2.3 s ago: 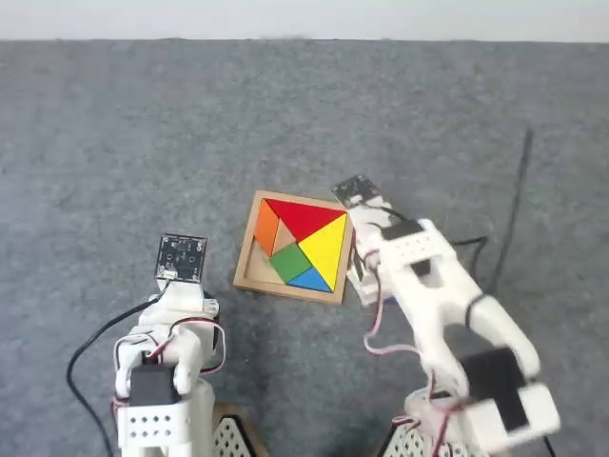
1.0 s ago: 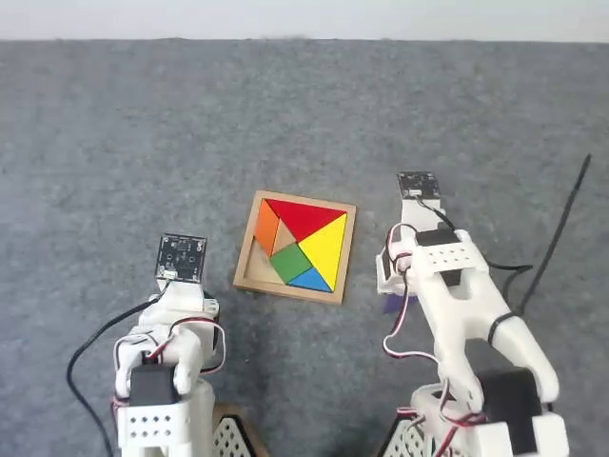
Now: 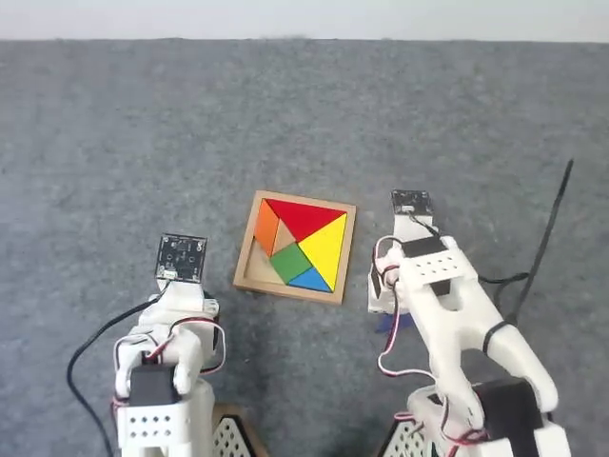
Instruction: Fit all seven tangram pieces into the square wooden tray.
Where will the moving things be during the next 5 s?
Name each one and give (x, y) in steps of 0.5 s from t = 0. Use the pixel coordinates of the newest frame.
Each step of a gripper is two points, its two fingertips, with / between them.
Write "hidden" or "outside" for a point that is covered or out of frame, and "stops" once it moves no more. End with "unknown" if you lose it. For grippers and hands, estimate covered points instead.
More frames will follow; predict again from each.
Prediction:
purple triangle tangram piece: (396, 318) (398, 322) (391, 338) (391, 338) (391, 338) hidden hidden hidden hidden hidden hidden
right gripper: (391, 304)/(401, 303) (393, 306)/(402, 305) (402, 290)/(411, 290) (399, 325)/(403, 311) (399, 346)/(395, 323) (405, 343)/(388, 320) (407, 341)/(384, 319) (403, 344)/(384, 324) (399, 344)/(387, 329) (397, 338)/(389, 322) (410, 330)/(399, 316)

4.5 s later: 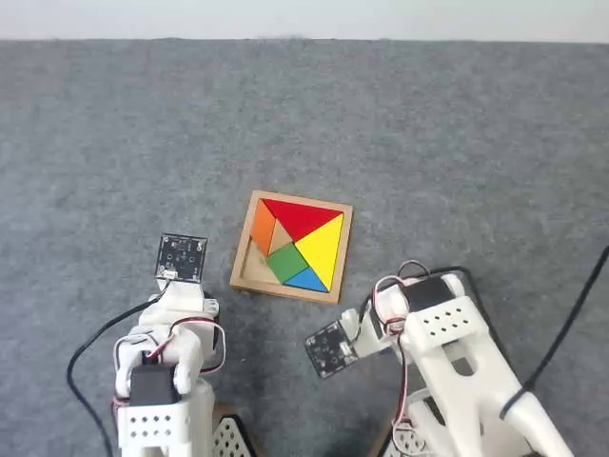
right gripper: (397, 338)/(389, 322) (410, 330)/(399, 316) (408, 327)/(397, 313) (406, 325)/(395, 310) (389, 315)/(380, 300) (336, 271)/(324, 257) (292, 247)/(280, 235) (269, 262)/(253, 256) (296, 237)/(288, 231) (323, 212)/(324, 206) (350, 188)/(359, 181)

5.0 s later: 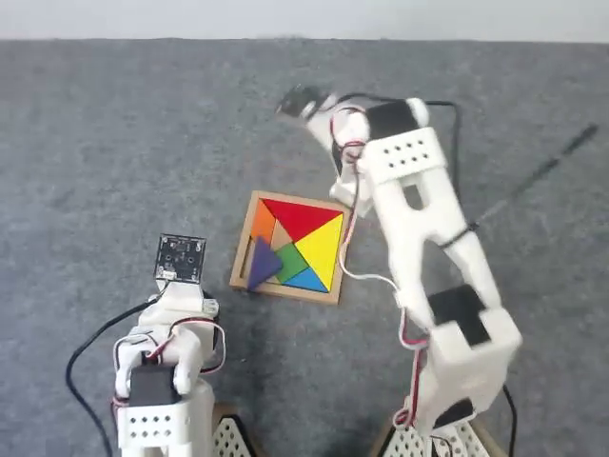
purple triangle tangram piece: (263, 264) (263, 264) (263, 264) (263, 264) (263, 264) (263, 264) (262, 264) (260, 262) (252, 256) (249, 253) (248, 253)
right gripper: (350, 188)/(359, 181) (314, 230)/(321, 223) (277, 272)/(283, 265) (269, 278)/(274, 270) (264, 280)/(270, 273) (264, 282)/(270, 274) (266, 284)/(272, 277) (264, 281)/(270, 273) (254, 269)/(260, 262) (250, 243)/(256, 236) (249, 223)/(255, 216)

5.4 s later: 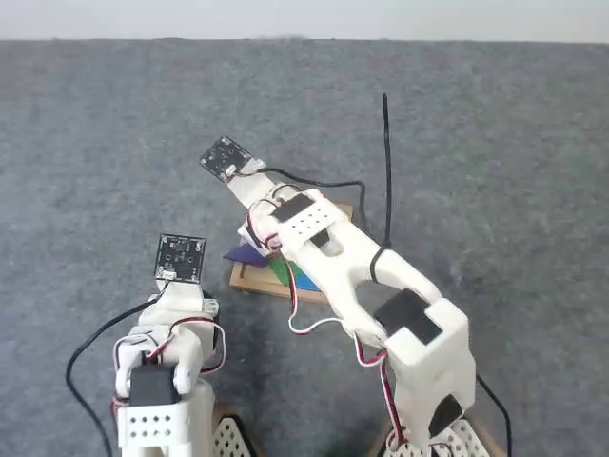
purple triangle tangram piece: (248, 254) (250, 265) hidden hidden hidden hidden hidden (258, 269) stops
left gripper: (181, 278)/(190, 279) (181, 278)/(190, 279) (181, 278)/(190, 279) (181, 278)/(190, 279) (175, 278)/(184, 279) (160, 279)/(170, 279) (151, 280)/(161, 279) stops
right gripper: (261, 229)/(266, 222) (276, 249)/(282, 242) (264, 255)/(270, 247) (252, 260)/(257, 253) (244, 264)/(249, 257) (242, 266)/(248, 258) (243, 259)/(248, 251) (260, 261)/(266, 253) (281, 282)/(287, 275) (272, 274)/(277, 267) (278, 263)/(283, 256)

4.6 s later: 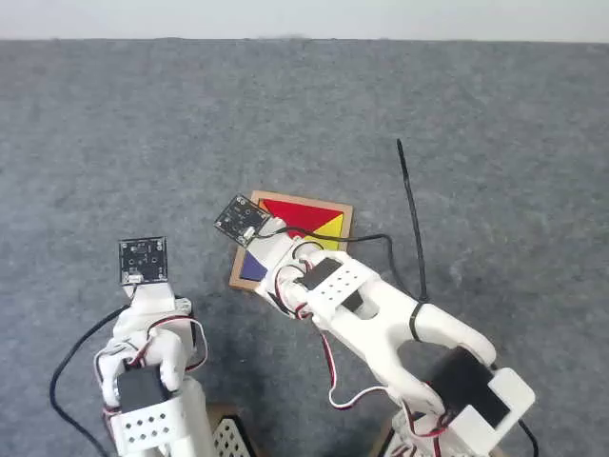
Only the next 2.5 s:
right gripper: (269, 272)/(275, 265) (280, 261)/(285, 253) (335, 264)/(342, 259) (390, 268)/(399, 264) (413, 275)/(422, 272) (422, 281)/(431, 278)

